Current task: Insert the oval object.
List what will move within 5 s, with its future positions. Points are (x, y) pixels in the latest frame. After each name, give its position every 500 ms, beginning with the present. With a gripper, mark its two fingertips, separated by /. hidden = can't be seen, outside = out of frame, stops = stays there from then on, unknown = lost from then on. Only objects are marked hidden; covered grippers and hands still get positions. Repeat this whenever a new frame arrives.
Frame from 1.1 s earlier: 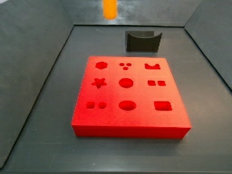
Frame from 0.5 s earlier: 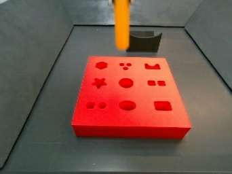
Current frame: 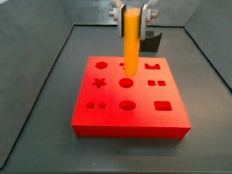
orange oval peg: (132, 42) (127, 52) (123, 63) (122, 69) (126, 73) (134, 81) (133, 86) (132, 89) (131, 89) (129, 92) (129, 97)
gripper: (144, 35)/(119, 33) (139, 56)/(120, 50) (128, 68)/(115, 58) (126, 69)/(118, 58) (128, 72)/(125, 59) (136, 83)/(133, 70) (134, 86)/(133, 72) (133, 87)/(134, 73) (131, 88)/(132, 75) (127, 91)/(129, 77) (128, 95)/(129, 81)

